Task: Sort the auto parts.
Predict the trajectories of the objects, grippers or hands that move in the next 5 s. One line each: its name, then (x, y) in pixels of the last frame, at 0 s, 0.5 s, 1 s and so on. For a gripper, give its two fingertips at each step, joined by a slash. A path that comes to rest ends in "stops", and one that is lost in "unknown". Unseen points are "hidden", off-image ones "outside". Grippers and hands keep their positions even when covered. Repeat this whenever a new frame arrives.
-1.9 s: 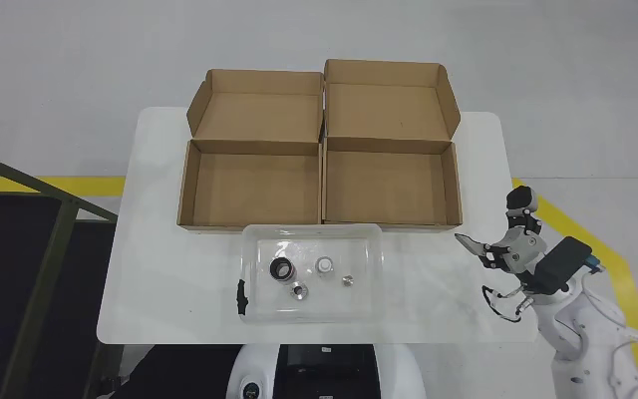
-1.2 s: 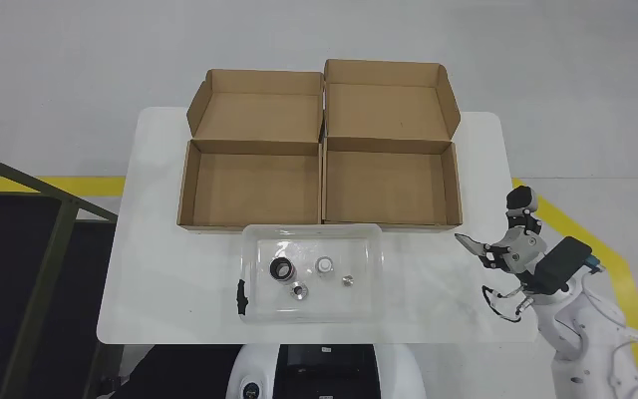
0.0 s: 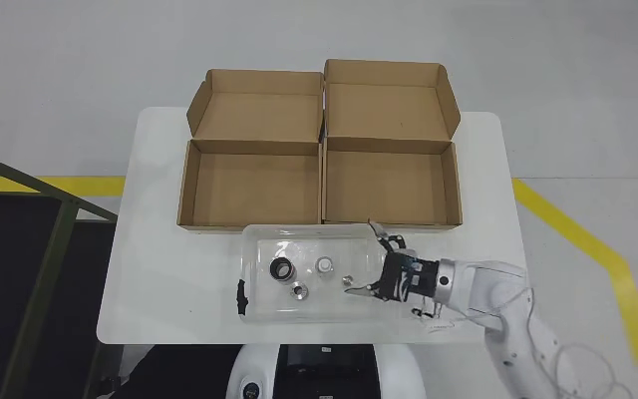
white spray bottle: (324, 266) (324, 266) (324, 266) (324, 266) (324, 266) (317, 254) (323, 228) (341, 212) (366, 203) (360, 192) (348, 184)
robot's right gripper: (346, 293)/(365, 222) (326, 303)/(337, 232) (317, 303)/(326, 235) (317, 283)/(321, 251) (316, 276)/(319, 255) (310, 267)/(314, 242) (309, 242)/(315, 211) (331, 232)/(339, 190) (372, 218)/(386, 170) (346, 211)/(358, 174) (335, 194)/(347, 170)

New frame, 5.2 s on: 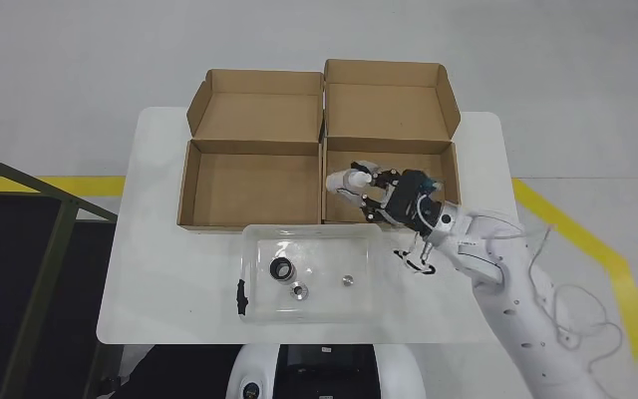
robot's right gripper: (338, 188)/(349, 167) (341, 180)/(352, 163) (341, 180)/(351, 164) (341, 181)/(351, 167) (333, 194)/(366, 146) (334, 244)/(360, 174) (344, 298)/(355, 225) (347, 306)/(353, 236) (353, 304)/(354, 241) (349, 299)/(346, 255) (344, 290)/(341, 265)

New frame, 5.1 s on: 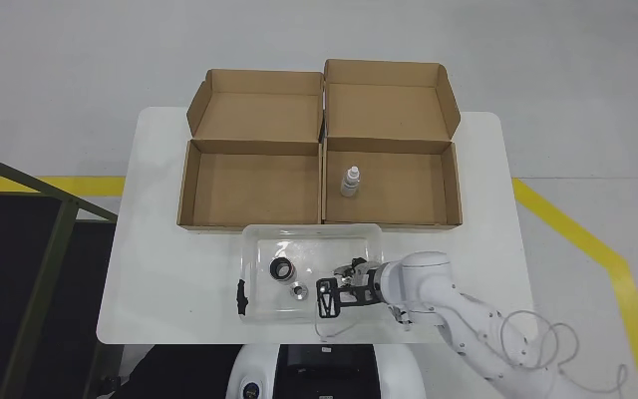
small amber part with metal tip: (346, 280) (337, 279) (314, 263) (309, 236) (331, 208) (352, 201) (354, 194) (362, 189) (373, 187) (385, 187) (380, 191)
robot's right gripper: (343, 285)/(341, 270) (331, 281)/(330, 273) (307, 265)/(308, 255) (299, 241)/(301, 229) (323, 213)/(328, 198) (349, 207)/(354, 190) (347, 200)/(352, 186) (355, 188)/(359, 179) (366, 188)/(371, 180) (376, 184)/(380, 177) (374, 184)/(377, 178)

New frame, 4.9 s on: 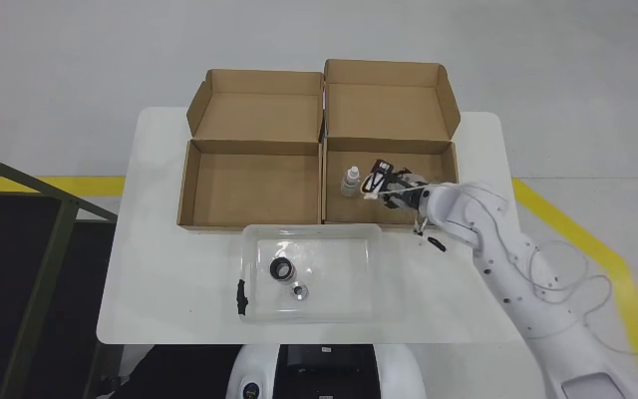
small amber part with metal tip: (381, 191) (375, 193) (368, 197) (365, 203) stops
robot's right gripper: (375, 184)/(378, 177) (373, 187)/(376, 181) (360, 198)/(377, 164) (358, 219)/(386, 159) (345, 272)/(359, 201) (327, 305)/(330, 235) (317, 313)/(315, 251) (307, 311)/(303, 267) (301, 316)/(296, 278) (296, 310)/(292, 280) (294, 301)/(291, 283)

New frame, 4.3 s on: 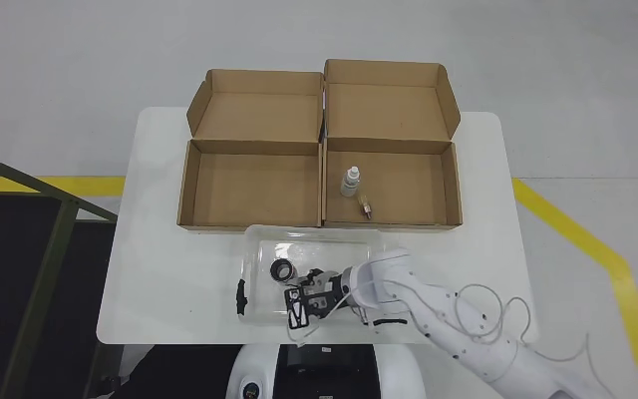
silver metal bushing: (299, 291) (298, 292) (297, 292) (292, 279) (301, 239) (329, 202) (360, 182) (354, 190) (308, 194) (290, 199) (278, 207)
robot's right gripper: (298, 313)/(292, 280) (295, 301)/(292, 283) (296, 302)/(293, 283) (287, 296)/(285, 274) (288, 252)/(290, 226) (323, 215)/(327, 181) (358, 197)/(366, 155) (347, 206)/(354, 167) (298, 206)/(303, 178) (280, 208)/(286, 186) (269, 215)/(274, 196)

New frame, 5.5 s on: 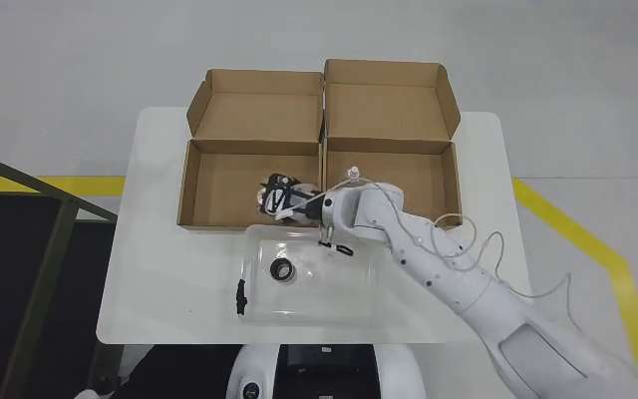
robot's right gripper: (259, 205)/(264, 188) (252, 207)/(257, 191) (252, 205)/(256, 189) (251, 208)/(258, 182) (232, 217)/(240, 174) (253, 263)/(256, 208) (280, 300)/(279, 245) (283, 296)/(282, 244) (280, 295)/(279, 248) (275, 286)/(275, 258) (271, 287)/(270, 255)

